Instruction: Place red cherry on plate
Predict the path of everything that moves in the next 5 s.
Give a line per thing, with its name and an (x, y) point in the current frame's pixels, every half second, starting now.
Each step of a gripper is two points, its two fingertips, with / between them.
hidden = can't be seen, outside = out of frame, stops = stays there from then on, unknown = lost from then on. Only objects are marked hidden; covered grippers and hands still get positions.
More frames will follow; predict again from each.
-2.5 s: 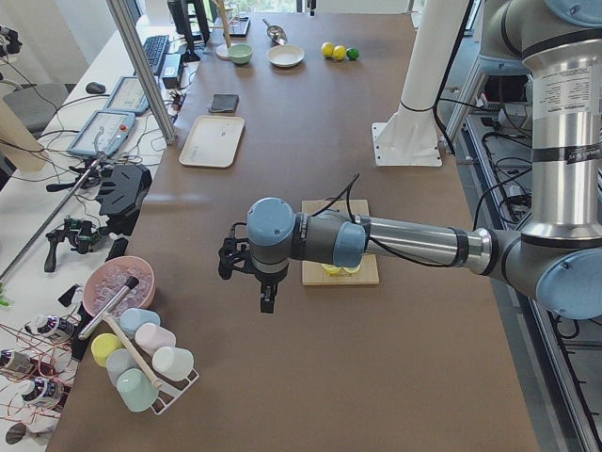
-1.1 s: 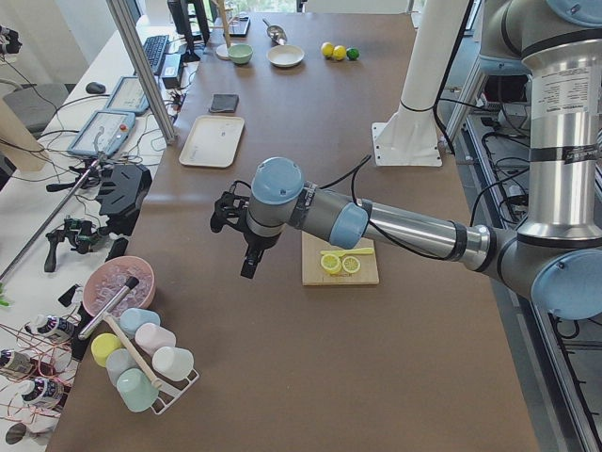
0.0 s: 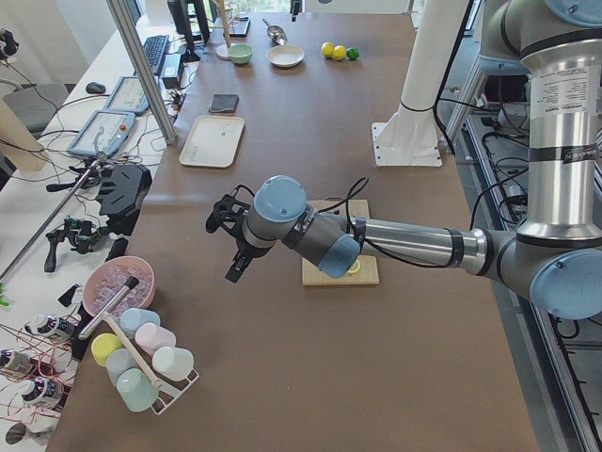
cream round plate: (285, 56) (285, 56) (285, 56) (285, 57) (285, 59) (283, 74) (280, 97) (279, 118) (287, 130) (295, 141) (297, 145)
robot's left gripper: (233, 274)/(251, 245) (234, 275)/(252, 246) (234, 275)/(253, 247) (235, 276)/(253, 247) (234, 276)/(253, 247) (235, 276)/(253, 247) (235, 275)/(253, 246) (235, 275)/(253, 246) (235, 275)/(253, 246) (238, 268)/(253, 238) (269, 224)/(275, 193)
robot's right gripper: (295, 24)/(293, 17) (294, 45)/(294, 38) (294, 49)/(295, 45) (295, 51)/(295, 48) (293, 51)/(293, 51) (285, 55)/(285, 55) (278, 86)/(279, 85) (292, 113)/(292, 113) (307, 130)/(308, 129) (298, 121)/(303, 116) (278, 81)/(282, 74)

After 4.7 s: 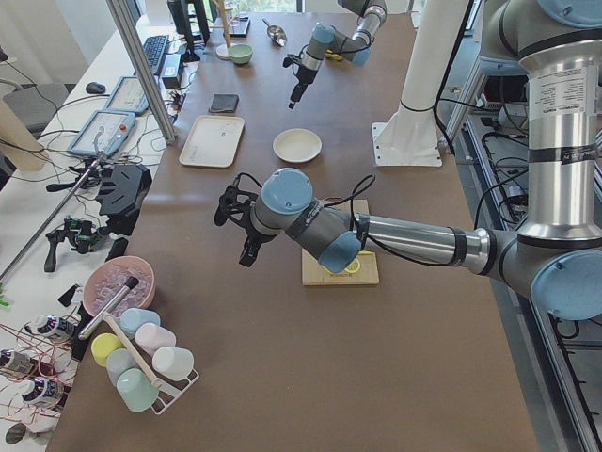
dark red cherry pair: hidden hidden hidden hidden (334, 222) (334, 222) (334, 222) (328, 209) (320, 190) (312, 173) (305, 159)
robot's left gripper: (244, 257)/(257, 226) (281, 210)/(286, 181) (307, 201)/(310, 177) (325, 216)/(328, 195) (330, 226)/(334, 208) (332, 228)/(337, 210) (333, 228)/(336, 213) (334, 222)/(335, 217) (330, 203)/(331, 201) (319, 168)/(320, 166) (308, 139)/(308, 137)
robot's right gripper: (291, 111)/(297, 104) (274, 67)/(278, 60) (275, 31)/(276, 24) (282, 18)/(282, 11) (283, 18)/(283, 11) (283, 18)/(283, 11) (283, 18)/(283, 11) (283, 17)/(283, 10) (283, 17)/(283, 10) (285, 17)/(285, 10) (288, 17)/(289, 9)

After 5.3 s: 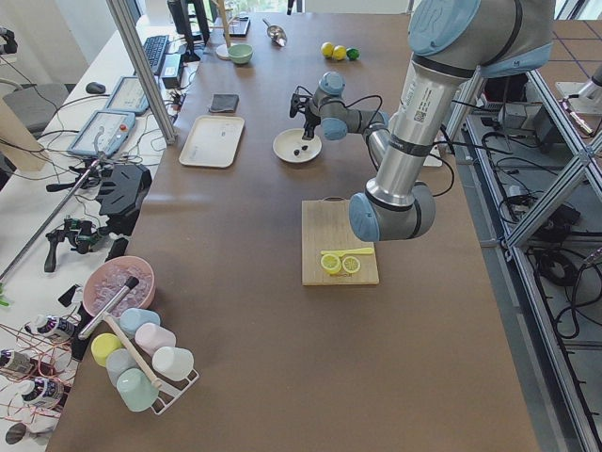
robot's left gripper: (304, 139)/(305, 131) (296, 139)/(298, 120) (266, 148)/(270, 131) (226, 205)/(242, 184) (230, 281)/(248, 251) (254, 311)/(266, 277) (275, 329)/(283, 293) (286, 338)/(291, 302) (278, 335)/(285, 299) stops
robot's right gripper: (290, 17)/(291, 10) (294, 18)/(295, 11) (300, 19)/(302, 11) (304, 15)/(303, 7) (309, 11)/(307, 2) stops

